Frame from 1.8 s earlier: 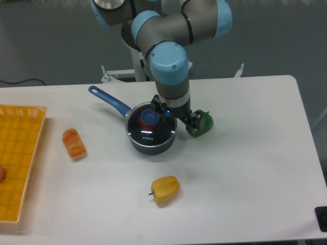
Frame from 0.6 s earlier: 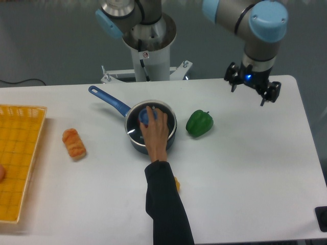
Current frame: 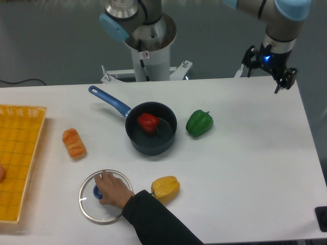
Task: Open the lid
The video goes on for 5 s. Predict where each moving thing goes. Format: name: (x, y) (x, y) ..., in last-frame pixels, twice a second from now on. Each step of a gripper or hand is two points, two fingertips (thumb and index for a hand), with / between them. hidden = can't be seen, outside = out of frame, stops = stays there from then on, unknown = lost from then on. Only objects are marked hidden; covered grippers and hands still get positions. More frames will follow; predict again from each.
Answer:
glass lid with blue knob: (105, 197) (105, 194) (105, 194) (105, 194) (105, 194) (105, 194) (105, 194) (105, 194) (105, 194) (103, 185) (101, 177)
dark saucepan with blue handle: (145, 125) (145, 125) (145, 125) (145, 125) (145, 125) (145, 125) (145, 125) (145, 125) (145, 125) (142, 131) (139, 137)
red bell pepper: (148, 123) (148, 123) (153, 121) (210, 141) (239, 150) (244, 150) (249, 151) stops
green bell pepper: (199, 124) (199, 124) (199, 124) (199, 124) (194, 141) (185, 172) (175, 203) (141, 188) (92, 141) stops
human hand: (100, 202)/(96, 176) (130, 130)/(131, 120) (147, 129)/(159, 112) (199, 146)/(215, 138) (209, 166)/(225, 159) (185, 186)/(198, 176) (161, 207)/(171, 193) (124, 187)/(131, 171) (83, 143)/(88, 123) (86, 153)/(90, 134) (89, 164)/(92, 146)
gripper: (276, 91)/(251, 76) (280, 82)/(256, 66) (286, 70)/(265, 53) (286, 66)/(267, 48) (287, 64)/(269, 46) (286, 66)/(268, 47) (285, 66)/(267, 48) (285, 67)/(266, 49) stops

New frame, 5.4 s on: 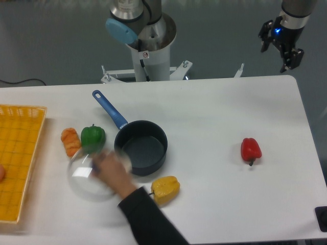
glass lid with blue knob: (99, 170) (141, 143) stops
human hand: (92, 173)/(94, 156) (130, 139)/(134, 125) (128, 139)/(132, 126) (119, 153)/(126, 133) outside outside outside outside outside outside outside
gripper: (283, 70)/(264, 52) (280, 73)/(262, 54) (277, 78)/(256, 60) (277, 78)/(256, 60) (276, 80)/(255, 62) (255, 95)/(231, 79) (228, 101)/(203, 88) (204, 110)/(177, 102) (181, 122)/(154, 116) (167, 130)/(139, 124) (159, 136)/(131, 131)

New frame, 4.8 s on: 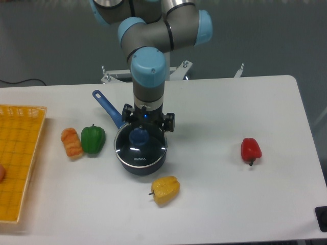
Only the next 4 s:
glass lid with blue knob: (141, 143) (141, 143) (141, 143) (141, 143) (141, 143) (141, 144) (142, 144) (146, 140) (155, 139)
gripper: (163, 133)/(135, 127) (155, 141)/(128, 135) (152, 143)/(125, 137) (154, 143)/(128, 136) (154, 143)/(129, 136) (152, 143)/(130, 137) (150, 143)/(131, 138) (152, 138)/(134, 132) (166, 138)/(148, 131)

